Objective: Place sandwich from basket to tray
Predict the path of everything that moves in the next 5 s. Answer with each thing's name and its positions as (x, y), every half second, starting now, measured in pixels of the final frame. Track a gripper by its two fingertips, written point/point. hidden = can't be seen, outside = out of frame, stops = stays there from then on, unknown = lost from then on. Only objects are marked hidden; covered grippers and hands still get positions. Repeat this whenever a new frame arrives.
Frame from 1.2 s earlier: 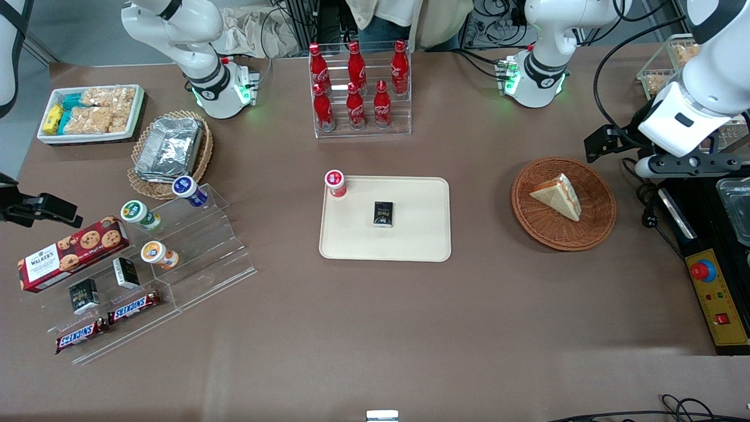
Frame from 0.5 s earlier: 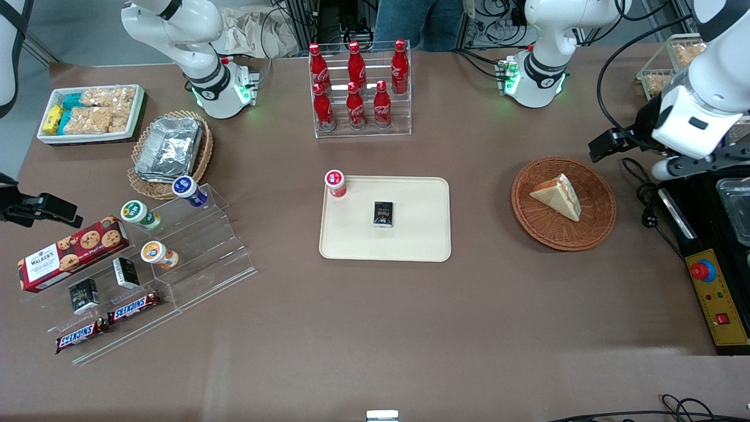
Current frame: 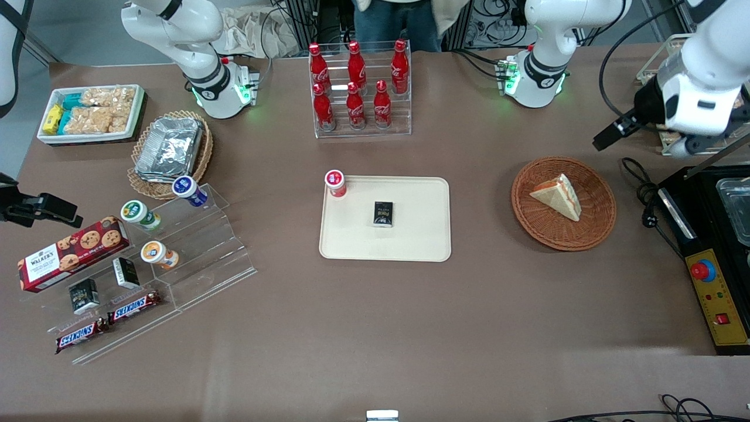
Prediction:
wrapped triangular sandwich: (559, 196) (559, 196) (559, 196) (559, 196) (559, 196) (559, 197) (568, 194) (546, 185) (494, 179) (453, 196) (441, 206)
gripper: (599, 148)/(633, 126) (610, 135)/(636, 109) (576, 175)/(597, 149) (553, 189)/(572, 166) (552, 198)/(569, 175) (551, 200)/(564, 182) (559, 193)/(566, 185) (560, 168)/(568, 166) (491, 160)/(499, 160) (453, 176)/(460, 177) (441, 188)/(448, 189)

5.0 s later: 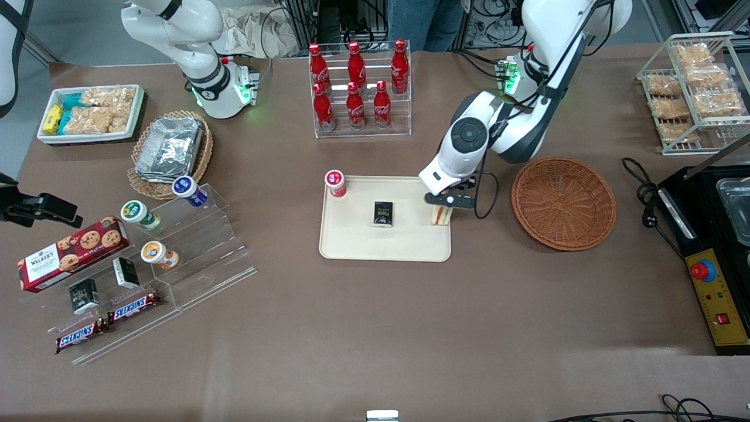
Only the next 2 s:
gripper: (442, 188)/(449, 189) (436, 193)/(442, 194) (429, 196)/(452, 198) (449, 193)/(487, 192) (524, 187)/(568, 185)

